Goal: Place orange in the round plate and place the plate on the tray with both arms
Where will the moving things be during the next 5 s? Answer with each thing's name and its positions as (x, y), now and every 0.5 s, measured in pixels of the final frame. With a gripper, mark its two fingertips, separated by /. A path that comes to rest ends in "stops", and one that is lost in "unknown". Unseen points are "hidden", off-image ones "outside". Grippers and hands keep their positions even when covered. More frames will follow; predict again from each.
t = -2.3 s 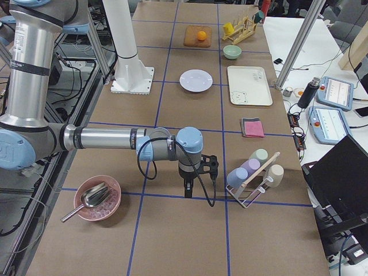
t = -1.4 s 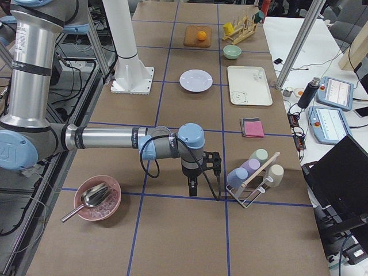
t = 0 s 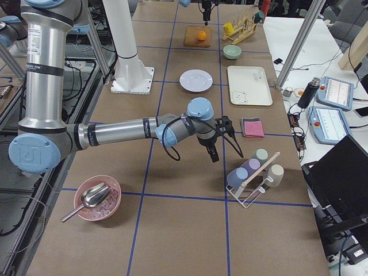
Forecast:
orange: (202, 36) (202, 36) (202, 36) (202, 35) (202, 37) (205, 51) (205, 65) (198, 79) (197, 83) (197, 83) hidden
robot's left gripper: (209, 22)/(206, 26) (205, 31)/(202, 36) (203, 33)/(200, 39) (203, 36)/(199, 41) (203, 35)/(200, 39) (207, 43)/(206, 48) (205, 65)/(204, 71) (197, 78)/(196, 84) (198, 78)/(196, 86) (208, 56)/(206, 63) (222, 23)/(218, 29)
robot's right gripper: (208, 143)/(214, 159) (207, 144)/(214, 160) (206, 145)/(213, 161) (206, 146)/(213, 162) (206, 146)/(213, 162) (207, 145)/(213, 161) (209, 142)/(214, 159) (209, 142)/(215, 159) (209, 141)/(214, 158) (210, 124)/(212, 142) (212, 97)/(208, 114)

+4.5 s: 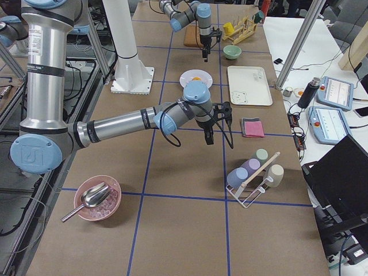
robot's left gripper: (210, 54)/(207, 61) (223, 20)/(218, 27) outside/(214, 2) outside outside stops
robot's right gripper: (210, 122)/(211, 140) (212, 95)/(208, 112) (205, 72)/(200, 88) (191, 69)/(185, 83) (190, 71)/(183, 82) (193, 77)/(185, 87) (197, 83)/(189, 92) (197, 80)/(189, 90) (196, 84)/(188, 93) (194, 86)/(190, 92) (192, 86)/(190, 88)

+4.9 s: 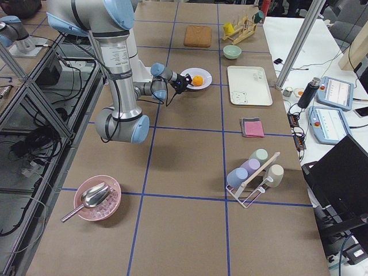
orange: (197, 81) (206, 74) (215, 67) (235, 70) (252, 73) (255, 81) (253, 81) stops
round white plate: (195, 78) (202, 71) (210, 65) (230, 67) (247, 71) (249, 82) stops
robot's right gripper: (192, 86)/(190, 88) (194, 82)/(193, 83) (204, 72)/(203, 72) (226, 70)/(226, 71) (243, 77)/(242, 77) (244, 77)/(241, 82) (236, 69)/(230, 81) (236, 73)/(233, 85) (237, 109)/(239, 122) (218, 150)/(223, 167) (195, 169)/(201, 188)

